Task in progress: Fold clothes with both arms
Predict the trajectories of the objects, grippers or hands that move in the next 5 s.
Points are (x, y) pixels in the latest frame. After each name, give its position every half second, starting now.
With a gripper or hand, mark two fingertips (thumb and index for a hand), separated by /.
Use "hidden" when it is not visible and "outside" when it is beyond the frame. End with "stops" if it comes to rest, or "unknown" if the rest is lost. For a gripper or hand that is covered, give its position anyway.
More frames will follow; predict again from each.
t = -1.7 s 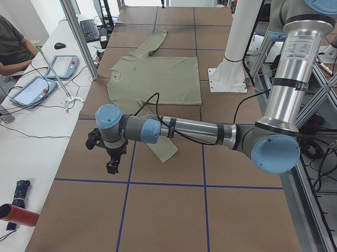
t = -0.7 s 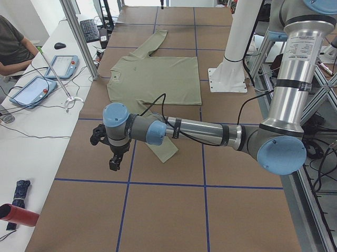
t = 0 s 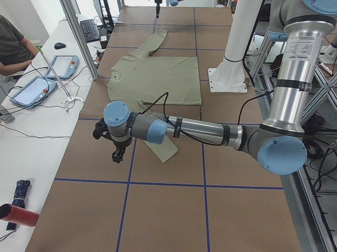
hand on the left: outside outside outside outside outside outside outside (26, 51)/(27, 55) (9, 58)/(6, 63) (10, 55)/(9, 60) (11, 53)/(12, 57)
hand on the right: outside outside outside outside outside outside outside (29, 52)/(29, 56) (10, 58)/(8, 63) (9, 57)/(6, 60) (8, 56)/(4, 57)
robot's right gripper: (158, 18)/(158, 14) (154, 22)/(155, 19) (155, 28)/(156, 25) (157, 30)/(159, 27) (158, 30)/(159, 29) (159, 28)/(159, 28) (162, 24)/(162, 24) (148, 39)/(148, 39) (132, 58)/(133, 58) (135, 77)/(136, 77) (137, 83)/(137, 83)

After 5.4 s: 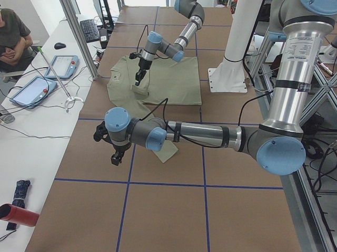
robot's left gripper: (120, 161)/(129, 145) (121, 164)/(130, 148) (126, 172)/(133, 156) (142, 171)/(146, 155) (154, 169)/(157, 153) (161, 164)/(163, 149) (163, 164)/(165, 150) (162, 164)/(164, 150) (164, 164)/(166, 151) (164, 163)/(166, 152) (165, 156)/(165, 153)
robot's right gripper: (137, 85)/(137, 85) (135, 87)/(139, 85) (135, 75)/(140, 73) (136, 55)/(141, 54) (137, 46)/(142, 45) (138, 46)/(143, 45) (138, 47)/(143, 46) stops

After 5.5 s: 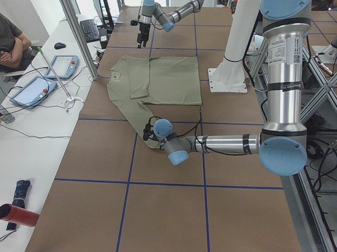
olive green long-sleeve shirt: (151, 89) (151, 86) (152, 83) (153, 81) stops
robot's left gripper: (164, 142)/(164, 141) (155, 100)/(155, 99) (143, 56)/(143, 55) (143, 42)/(143, 42) (149, 45)/(149, 45) (153, 46)/(151, 38) (161, 53)/(159, 43) (168, 66)/(167, 56) (171, 75)/(169, 65) stops
robot's right gripper: (140, 48)/(144, 47) (141, 38)/(145, 37) (146, 28)/(148, 26) (149, 24)/(151, 21) (149, 24)/(151, 21) (149, 25)/(151, 22) (156, 37)/(159, 35) (177, 54)/(181, 51) (194, 59)/(197, 55) stops

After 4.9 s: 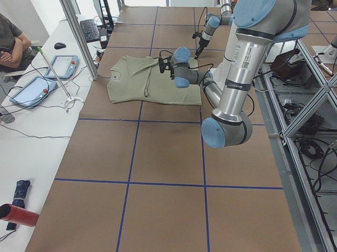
olive green long-sleeve shirt: (154, 80) (154, 80) (154, 80) (154, 80) (154, 80) (154, 80) (154, 80) (155, 79) (155, 79) (151, 78) (145, 79)
robot's left gripper: (171, 77)/(169, 66) (171, 78)/(169, 68) (182, 88)/(178, 78) (196, 100)/(192, 92) (200, 104)/(196, 96) (202, 105)/(198, 99) (200, 102)/(200, 102) (210, 88)/(210, 88) (206, 75)/(206, 75) (181, 75)/(180, 75) (153, 83)/(153, 83)
robot's right gripper: (195, 59)/(197, 57) (196, 58)/(196, 58) (196, 56)/(196, 56) (196, 56)/(196, 55) (196, 56)/(196, 56) (196, 56)/(196, 56) (196, 56)/(196, 56) (199, 51)/(199, 51) (194, 42)/(194, 42) (174, 43)/(174, 43) (150, 42)/(151, 42)

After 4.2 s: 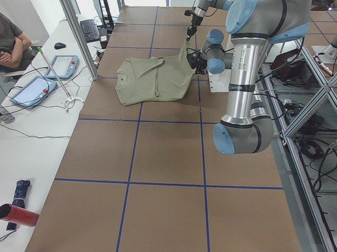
olive green long-sleeve shirt: (155, 78) (149, 78) (142, 79) stops
robot's left gripper: (196, 74)/(196, 73) (168, 78)/(168, 78) (143, 87)/(143, 86) (132, 95)/(132, 95) (128, 101)/(128, 100) (127, 101)/(127, 100) (126, 102)/(126, 99) stops
robot's right gripper: (187, 41)/(187, 41) (162, 44)/(163, 43) (143, 44)/(143, 43) (135, 51)/(135, 51) (133, 55)/(134, 55) (133, 56)/(134, 55) (131, 55)/(134, 52) (149, 52)/(153, 49) (163, 55)/(168, 53) (164, 57)/(169, 55) (161, 58)/(166, 56)

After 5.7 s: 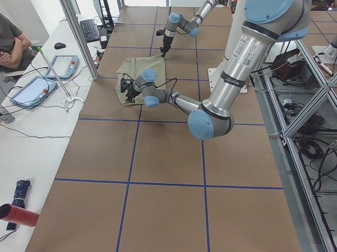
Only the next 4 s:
olive green long-sleeve shirt: (141, 80) (160, 74) (178, 67) (184, 65) (184, 66) (183, 67) (183, 67) stops
robot's left gripper: (127, 101)/(127, 96) (134, 94)/(134, 90) (154, 86)/(154, 78) (166, 83)/(165, 75) (177, 89)/(174, 82) (181, 92)/(178, 85) (183, 93)/(181, 87) (183, 91)/(182, 90) (174, 92)/(174, 92)
robot's right gripper: (163, 57)/(163, 57) (178, 53)/(178, 53) (208, 54)/(208, 54) (222, 54)/(223, 51) (197, 47)/(202, 44) (181, 45)/(187, 43) (179, 47)/(184, 45) (178, 46)/(183, 45) (176, 45)/(182, 44)

